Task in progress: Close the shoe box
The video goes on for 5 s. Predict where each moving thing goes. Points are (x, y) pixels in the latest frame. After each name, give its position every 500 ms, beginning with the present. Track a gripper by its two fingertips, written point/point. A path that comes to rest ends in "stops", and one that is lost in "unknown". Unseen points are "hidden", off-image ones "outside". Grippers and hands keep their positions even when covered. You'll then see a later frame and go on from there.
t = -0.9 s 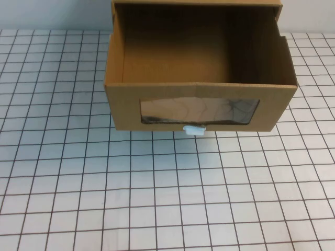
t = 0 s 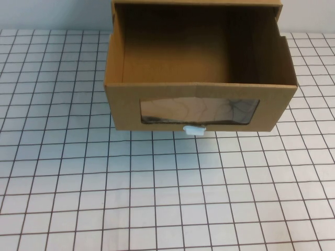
brown cardboard shoe box drawer: (199, 69) (199, 69) (199, 69) (199, 69) (199, 69) (199, 69) (199, 69) (200, 65) (199, 56) (197, 45) (196, 39)
black gripper: outside outside outside outside outside (278, 43)/(278, 52) (216, 102)/(216, 110) (190, 114)/(191, 122) (185, 91)/(186, 97) (183, 62)/(184, 68) (188, 37)/(189, 43)

